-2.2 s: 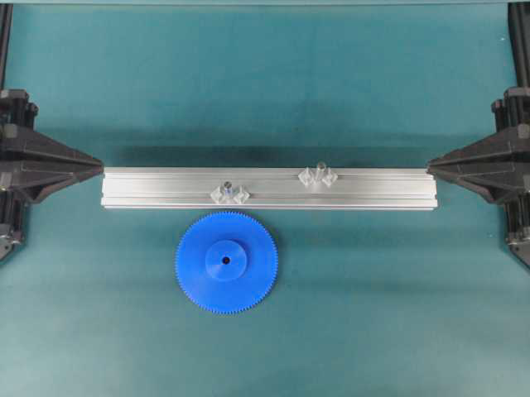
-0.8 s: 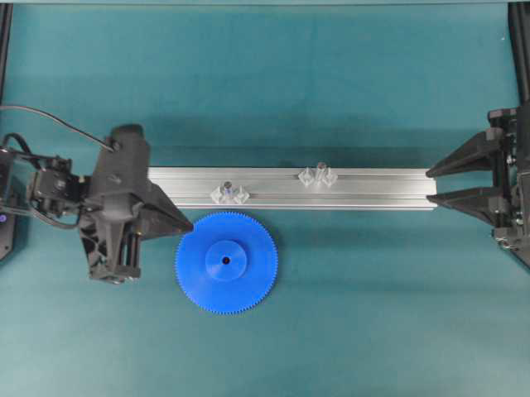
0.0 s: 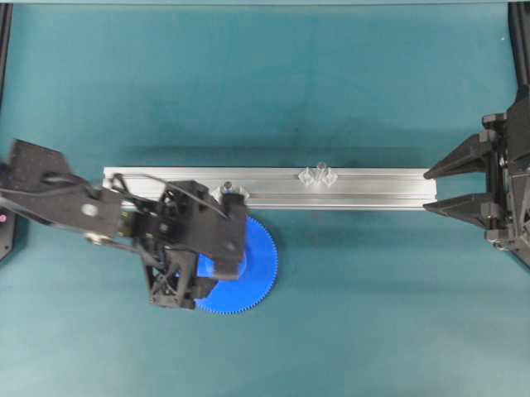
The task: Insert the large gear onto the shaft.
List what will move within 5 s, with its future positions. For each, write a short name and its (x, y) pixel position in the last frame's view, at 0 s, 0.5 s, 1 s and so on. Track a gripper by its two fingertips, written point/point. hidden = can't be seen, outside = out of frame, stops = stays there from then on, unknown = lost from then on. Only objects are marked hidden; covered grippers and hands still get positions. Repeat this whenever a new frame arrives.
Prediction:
large blue gear: (226, 262) (226, 262) (226, 262) (226, 262) (226, 262) (226, 262) (226, 262) (226, 262) (234, 259) (247, 254) (266, 240)
robot's left gripper: (226, 231)/(218, 287) (239, 237)/(230, 291) (237, 227)/(231, 280) (238, 230)/(233, 284) (238, 234)/(233, 287) (239, 236)/(234, 288) (239, 237)/(235, 287) (237, 241)/(233, 285) (241, 239)/(232, 284) (249, 237)/(239, 282) (286, 213)/(270, 260)
robot's right gripper: (427, 210)/(427, 171) (429, 211)/(429, 173) (434, 213)/(434, 175) (435, 214)/(435, 176) (434, 215)/(434, 176) (434, 215)/(433, 177) (434, 216)/(433, 177) (432, 215)/(432, 176) (432, 215)/(431, 176) (433, 215)/(432, 176) (437, 214)/(436, 175)

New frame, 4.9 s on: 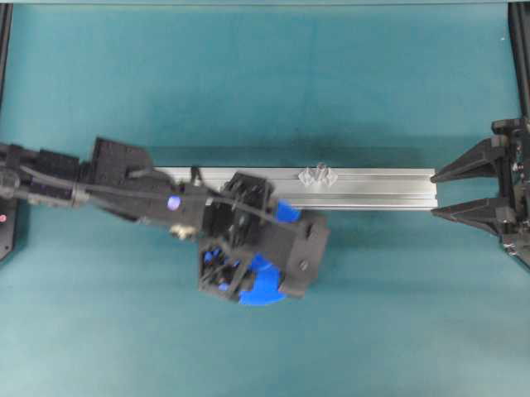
large blue gear: (258, 250) (293, 205) (321, 170) (322, 168) stops
robot's left gripper: (275, 225)/(259, 272) (310, 173)/(292, 220) (339, 148)/(321, 194) (352, 150)/(334, 194) (342, 137)/(325, 182) (334, 138)/(318, 182) (332, 136)/(318, 181) (330, 133)/(318, 182) (324, 133)/(313, 184) (326, 135)/(316, 186) (332, 133)/(322, 185)
robot's right gripper: (436, 214)/(435, 176) (440, 213)/(438, 175) (445, 212)/(443, 174) (446, 212)/(444, 174) stops

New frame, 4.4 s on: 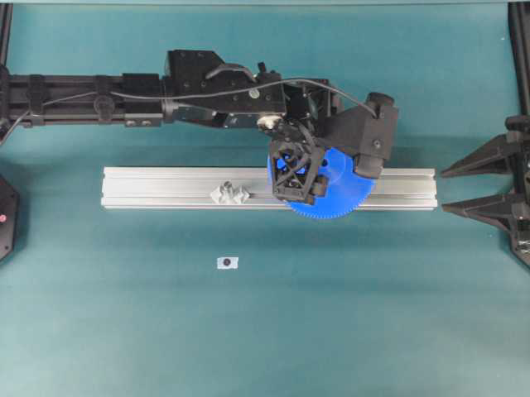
robot's left gripper: (325, 135)/(314, 186) (331, 133)/(320, 186) (342, 127)/(333, 181) (336, 133)/(329, 187) (338, 142)/(331, 196) (348, 137)/(344, 192) (348, 137)/(344, 192) (318, 121)/(316, 178) (281, 116)/(282, 176) (236, 133)/(237, 191) (193, 137)/(194, 195)
robot's right gripper: (447, 210)/(445, 171) (446, 208)/(445, 171) (446, 208)/(445, 171) (446, 208)/(445, 171) (446, 208)/(445, 171) (446, 208)/(445, 171) (447, 207)/(446, 170) (454, 207)/(453, 170) (456, 210)/(454, 172) (460, 205)/(459, 167) (461, 206)/(460, 168)

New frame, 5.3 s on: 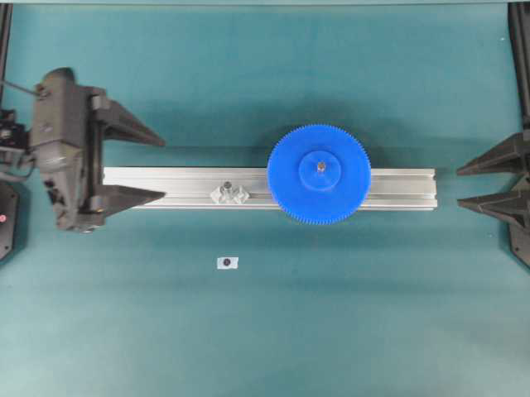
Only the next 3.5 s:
robot's left gripper: (162, 142)/(161, 201) (139, 145)/(136, 205) (115, 140)/(111, 202) (87, 136)/(82, 199) (84, 143)/(79, 203) (82, 146)/(78, 203) (79, 147)/(74, 203) (76, 149)/(71, 205)

